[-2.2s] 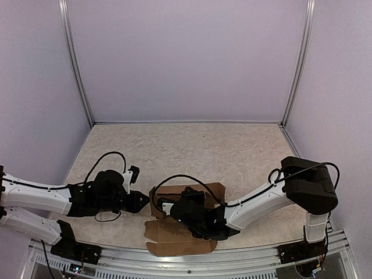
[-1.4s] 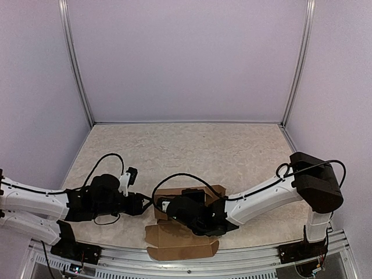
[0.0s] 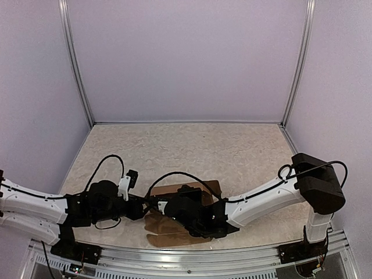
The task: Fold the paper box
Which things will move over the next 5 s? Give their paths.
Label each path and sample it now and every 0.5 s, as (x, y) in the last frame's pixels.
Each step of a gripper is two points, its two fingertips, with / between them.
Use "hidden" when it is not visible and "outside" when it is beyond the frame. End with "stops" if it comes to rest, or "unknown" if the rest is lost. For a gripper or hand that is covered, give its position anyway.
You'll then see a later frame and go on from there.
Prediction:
brown cardboard box: (183, 213) (184, 214) (184, 214) (183, 214) (183, 214) (183, 214) (182, 214) (181, 215) (179, 216) (176, 218) (181, 217)
robot's left gripper: (146, 200)/(154, 203) (150, 199)/(159, 202) (149, 202)/(160, 208) (148, 203)/(157, 208) (149, 198)/(159, 203) (148, 194)/(161, 201) (147, 195)/(161, 202) (149, 193)/(161, 199) (155, 195)/(158, 196) (159, 191)/(159, 192) (164, 189)/(165, 189)
robot's right gripper: (184, 187)/(184, 187) (188, 189)/(188, 189) (189, 190)/(189, 190) (189, 190)/(189, 190) (189, 189)/(189, 189) (188, 189)/(188, 189) (188, 190)/(188, 190) (188, 190)/(188, 190) (186, 190)/(186, 190) (177, 201)/(182, 184) (184, 189)/(194, 169)

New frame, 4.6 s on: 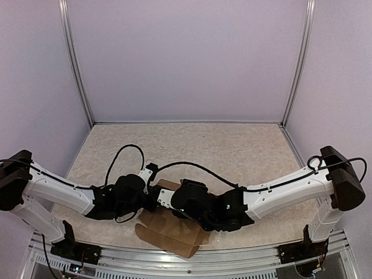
brown cardboard box: (177, 218) (182, 217) (189, 220) (196, 222) (198, 224) (199, 227) (199, 228) (199, 228) (200, 228) (200, 227) (198, 220)
robot's left gripper: (160, 190)/(160, 191) (166, 188)/(166, 188) (180, 189)/(181, 189) (193, 191)/(193, 191) (196, 192)/(197, 193) (193, 194)/(195, 198) (193, 195)/(195, 199) (195, 197)/(195, 197) (193, 194)/(197, 199) (195, 197)/(196, 198) (191, 194)/(192, 194)
robot's right gripper: (176, 199)/(183, 181) (186, 188)/(197, 169) (199, 171)/(200, 169) (200, 172)/(200, 172) (195, 180)/(196, 180) (192, 189)/(192, 189) (189, 190)/(189, 190) (190, 190)/(190, 190) (190, 190)/(190, 190) (190, 189)/(190, 189) (191, 188)/(193, 188)

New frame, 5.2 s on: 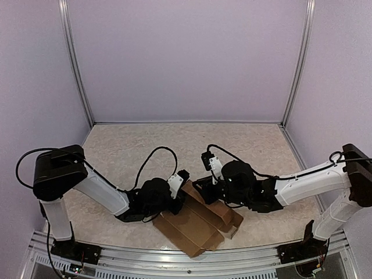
brown cardboard box: (197, 218) (194, 210) (193, 209) (192, 209) (194, 207) (195, 205) (195, 200) (192, 194) (182, 185) (181, 179) (183, 175)
robot's left gripper: (186, 192)/(186, 192) (177, 186)/(178, 187) (174, 187)/(174, 187) (172, 190)/(173, 190) (172, 190)/(173, 190) (173, 188)/(174, 188) (174, 184)/(175, 184) (167, 177)/(168, 177) (158, 171)/(158, 171) (157, 166)/(158, 166) (164, 167)/(165, 167)
robot's right gripper: (193, 184)/(197, 182) (216, 171)/(216, 171) (220, 181)/(220, 181) (223, 188)/(223, 188) (221, 190)/(221, 190) (216, 183)/(216, 183) (213, 178)/(213, 178) (213, 171)/(213, 171) (236, 162)/(236, 162) (231, 174)/(231, 174) (214, 169)/(214, 169)

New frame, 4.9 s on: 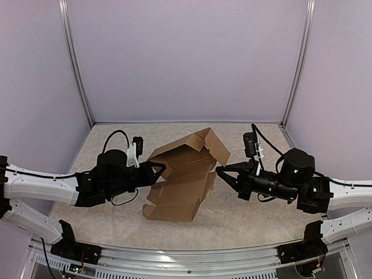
brown cardboard box: (183, 176) (184, 175) (184, 177) (181, 178) (180, 181) (178, 187) (176, 191) (175, 190) (172, 188) (173, 187) (173, 185)
robot's left gripper: (163, 166)/(164, 166) (167, 167)/(168, 167) (167, 168)/(168, 168) (163, 165)/(164, 165) (158, 162)/(159, 162) (159, 164)/(160, 164) (160, 166)/(161, 166) (158, 165)/(159, 165) (153, 165)/(153, 165) stops
robot's right gripper: (216, 171)/(216, 171) (208, 167)/(208, 167) (205, 168)/(205, 168) (227, 171)/(230, 168) (238, 170)/(245, 161) (225, 174)/(231, 161) (211, 183)/(215, 173) (199, 179)/(204, 171) (192, 180)/(201, 170) (195, 173)/(205, 165) (193, 165)/(204, 159)

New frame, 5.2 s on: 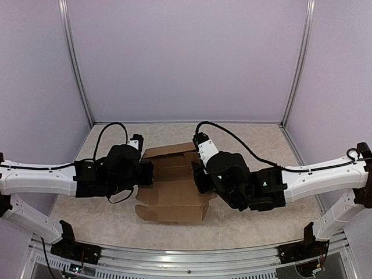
brown cardboard box: (173, 184) (172, 183) (171, 183) (176, 188) (180, 194) (178, 207) (176, 215) (177, 220) (180, 222) stops
robot's left gripper: (152, 167)/(153, 167) (150, 167)/(151, 167) (147, 169)/(154, 169) (141, 169)/(156, 169) (133, 164)/(149, 167) (143, 163)/(155, 166) (165, 172)/(170, 173) (176, 181)/(177, 181) (178, 184)/(178, 184) (182, 186)/(182, 186) (183, 186)/(183, 186)
robot's right gripper: (192, 164)/(203, 158) (199, 157)/(200, 157) (195, 157)/(195, 157) (192, 156)/(193, 155) (194, 166)/(195, 166) (185, 175)/(185, 175) (181, 184)/(181, 183) (183, 190)/(183, 190) (184, 194)/(186, 192) (185, 194)/(188, 190) (182, 190)/(185, 188)

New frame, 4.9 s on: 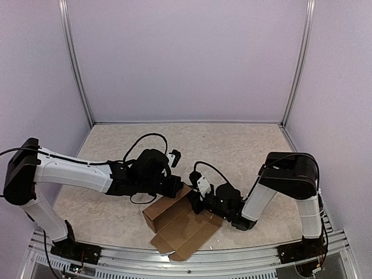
robot's left gripper: (182, 186)/(183, 186) (183, 186)/(183, 186) (180, 185)/(184, 185) (166, 171)/(175, 173) (161, 174)/(170, 175) (158, 176)/(168, 177) (158, 176)/(168, 177) (154, 174)/(165, 176) (147, 171)/(160, 172) (144, 170)/(158, 172) (144, 168)/(156, 170)
robot's right gripper: (182, 190)/(185, 188) (182, 191)/(185, 189) (183, 190)/(183, 190) (182, 192)/(186, 189) (183, 194)/(188, 189) (186, 195)/(190, 191) (188, 194)/(188, 193) (182, 197)/(189, 189) (188, 203)/(196, 191) (211, 196)/(221, 185) (222, 219)/(232, 216)

